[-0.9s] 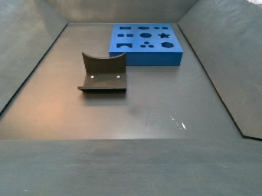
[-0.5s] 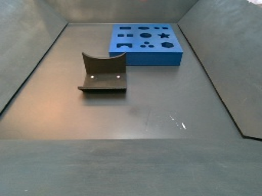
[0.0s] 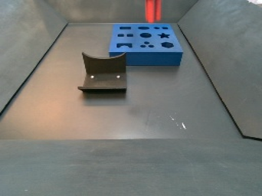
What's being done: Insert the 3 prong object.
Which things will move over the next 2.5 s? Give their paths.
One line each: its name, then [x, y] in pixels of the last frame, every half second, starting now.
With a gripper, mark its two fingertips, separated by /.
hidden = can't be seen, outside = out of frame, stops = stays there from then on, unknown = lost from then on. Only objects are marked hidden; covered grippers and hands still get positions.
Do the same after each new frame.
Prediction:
red three-prong object: [154, 2] [153, 10] [152, 16] [150, 23] [146, 32] [144, 40]
robot gripper: outside [142, 5]/[165, 5] [143, 12]/[163, 14] [142, 20]/[160, 23] [139, 29]/[156, 32] [137, 38]/[154, 41]

